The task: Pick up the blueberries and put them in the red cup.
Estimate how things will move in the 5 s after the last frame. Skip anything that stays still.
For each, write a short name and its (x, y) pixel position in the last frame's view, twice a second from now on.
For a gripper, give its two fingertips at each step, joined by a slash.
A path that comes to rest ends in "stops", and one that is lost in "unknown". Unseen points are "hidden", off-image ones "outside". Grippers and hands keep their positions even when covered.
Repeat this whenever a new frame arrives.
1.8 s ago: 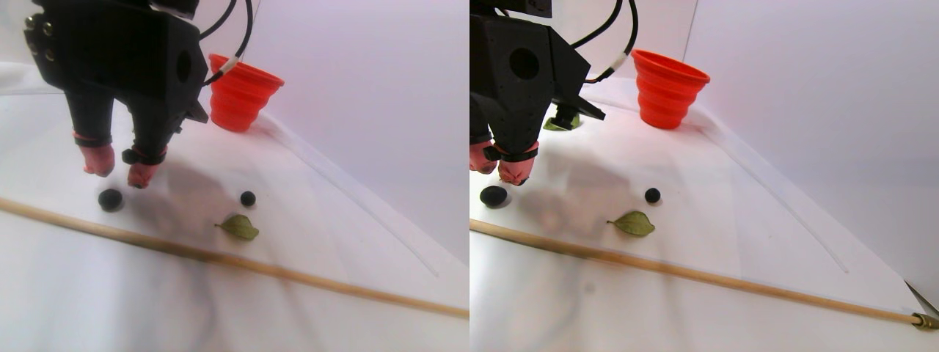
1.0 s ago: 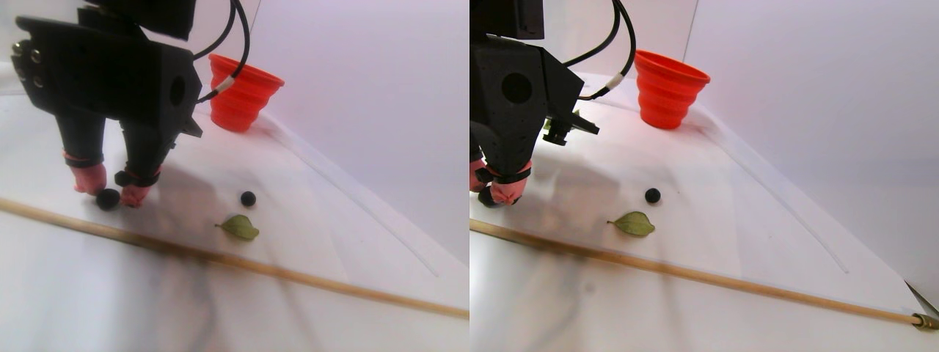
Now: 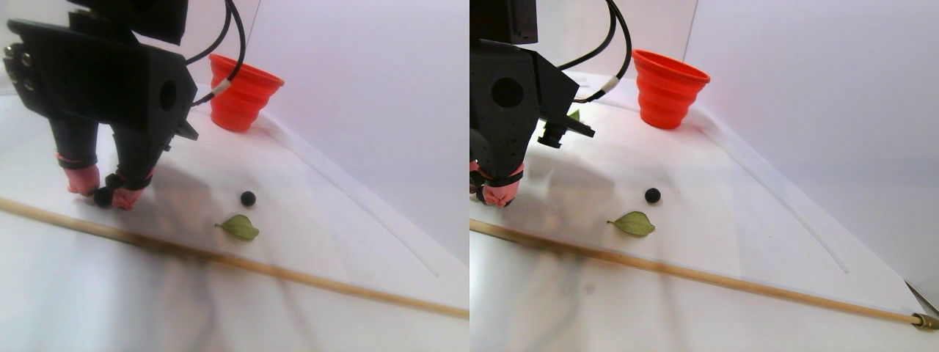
dark blueberry: (103, 198) (104, 198) (105, 198) (109, 198) (117, 187) (129, 169) (140, 152) (157, 125) (172, 97) (191, 72) (201, 54)
black gripper with pink fingertips: (85, 192)/(122, 207) (88, 195)/(121, 208) (90, 197)/(120, 209) (95, 199)/(123, 210) (103, 188)/(131, 198) (114, 170)/(141, 179) (124, 152)/(152, 159) (142, 126)/(170, 132) (158, 99)/(185, 103) (176, 75)/(202, 78) (188, 57)/(213, 59)

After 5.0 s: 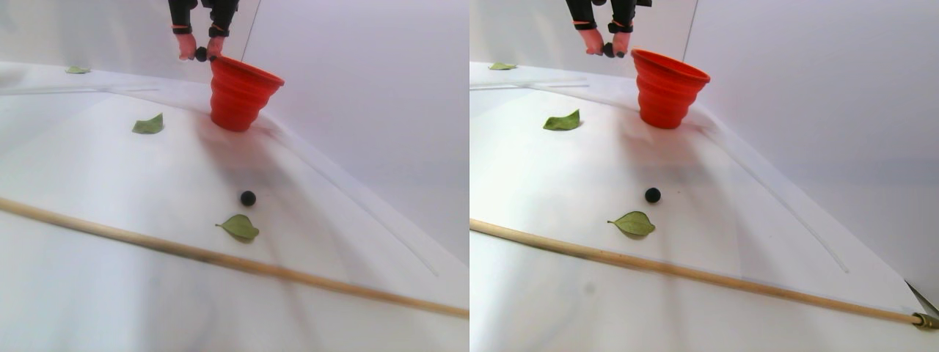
dark blueberry: (201, 54) (219, 29) hidden hidden hidden hidden hidden hidden hidden hidden hidden
black gripper with pink fingertips: (188, 57)/(213, 59) (207, 34)/(229, 35) (220, 40)/(243, 41) (232, 46)/(257, 46) (234, 50)/(260, 50) (233, 54)/(260, 54) (232, 58)/(260, 58) (243, 76)/(272, 77) (257, 97)/(288, 99) (269, 117)/(300, 121) (270, 131)/(299, 139)

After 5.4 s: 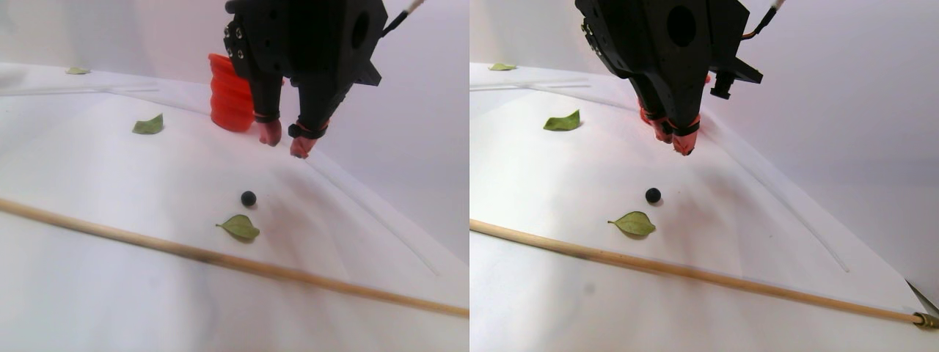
black gripper with pink fingertips: (271, 144)/(298, 157) (271, 157)/(293, 173) (261, 173)/(280, 192) (255, 180)/(273, 199) (249, 185)/(266, 205) (244, 190)/(261, 211) (242, 195)/(258, 216) (242, 196)/(257, 217) (242, 198)/(256, 216) (243, 193)/(257, 210) (243, 187)/(258, 202)

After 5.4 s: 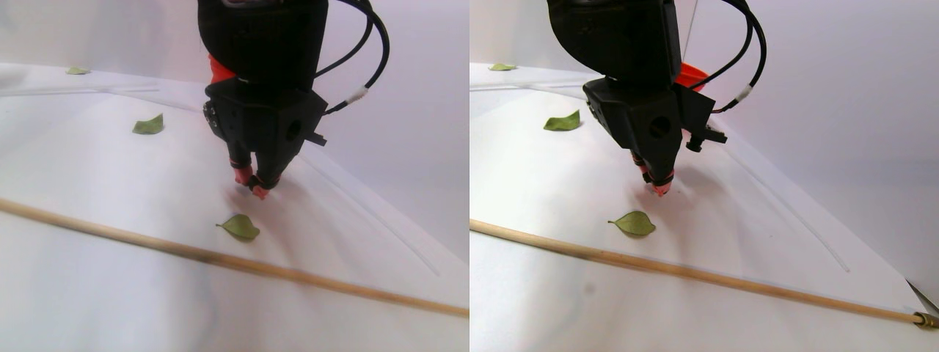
dark blueberry: (251, 185) (247, 168) (242, 149) (238, 129) (235, 110) (233, 92) (232, 75) (235, 60) (235, 52) stops
black gripper with pink fingertips: (244, 182)/(260, 197) (238, 167)/(255, 179) (232, 148)/(251, 157) (228, 128)/(248, 135) (225, 110)/(245, 116) (223, 92)/(243, 97) (222, 75)/(241, 79) (225, 60)/(242, 63) (225, 50)/(243, 53) (225, 42)/(244, 45) (227, 41)/(246, 44)

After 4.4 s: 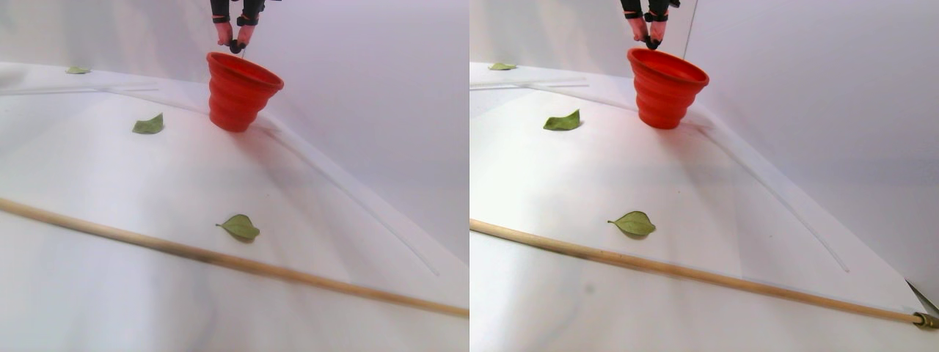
black gripper with pink fingertips: (225, 43)/(244, 45) (226, 40)/(245, 43) (227, 39)/(247, 42) (225, 25)/(245, 28) (222, 3)/(239, 7) outside outside outside outside outside outside

